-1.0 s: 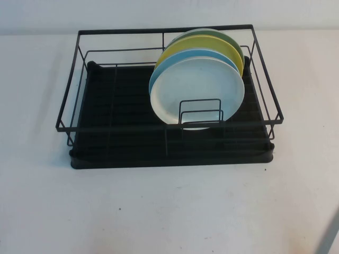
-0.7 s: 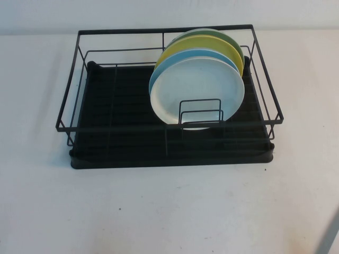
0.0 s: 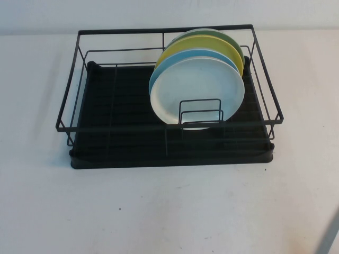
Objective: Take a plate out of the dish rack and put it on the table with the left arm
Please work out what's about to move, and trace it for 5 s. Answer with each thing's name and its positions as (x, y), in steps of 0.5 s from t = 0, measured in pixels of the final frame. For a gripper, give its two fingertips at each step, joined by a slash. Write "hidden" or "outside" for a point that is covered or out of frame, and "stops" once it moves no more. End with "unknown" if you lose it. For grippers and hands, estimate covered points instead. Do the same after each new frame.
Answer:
white plate: (197, 93) (197, 93) (197, 93) (197, 93) (197, 93) (197, 93) (198, 92) (208, 87) (215, 35) (196, 127) (178, 210)
robot's left gripper: outside outside (3, 149)/(3, 149) (110, 65)/(110, 65) (188, 69)/(194, 93) (197, 53)/(206, 77) (195, 54)/(204, 75) (197, 56)/(198, 57) outside (127, 112)/(127, 112) (134, 190)/(135, 190)

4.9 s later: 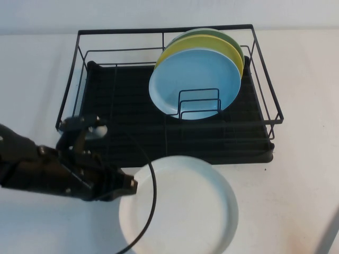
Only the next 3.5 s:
robot's left gripper: (133, 186)/(134, 186) (129, 182)/(138, 185) (115, 136)/(118, 138) (108, 193)/(108, 194) (79, 212)/(79, 212) (25, 203)/(26, 203) outside/(0, 226) outside

